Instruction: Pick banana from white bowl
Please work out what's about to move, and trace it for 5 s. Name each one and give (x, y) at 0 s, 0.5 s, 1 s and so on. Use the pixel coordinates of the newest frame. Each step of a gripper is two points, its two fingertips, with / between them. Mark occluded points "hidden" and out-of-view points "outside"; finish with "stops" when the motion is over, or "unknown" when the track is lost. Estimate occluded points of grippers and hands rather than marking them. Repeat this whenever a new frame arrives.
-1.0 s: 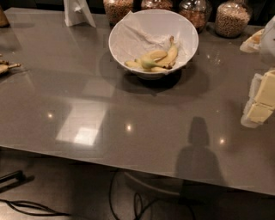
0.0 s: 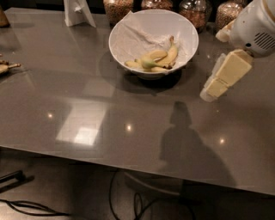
robot gripper: (208, 99)/(204, 95) (181, 78)/(178, 74) (168, 67)/(165, 63) (156, 61)/(154, 56) (144, 54)/(142, 49) (138, 50)/(138, 45) (142, 52)/(149, 46) (141, 57)/(158, 52) (140, 60)/(161, 55) (139, 62)/(159, 57) (139, 64)/(158, 59)

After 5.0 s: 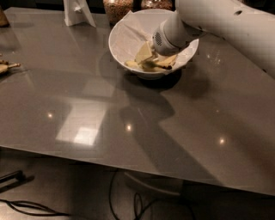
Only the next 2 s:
yellow-green banana: (152, 63) (157, 62) (161, 60) (166, 58) (170, 56)
robot gripper: (139, 64)/(158, 59) (144, 65)/(155, 60) (148, 64)/(157, 58) (151, 62)/(160, 56) (154, 60)/(163, 54)

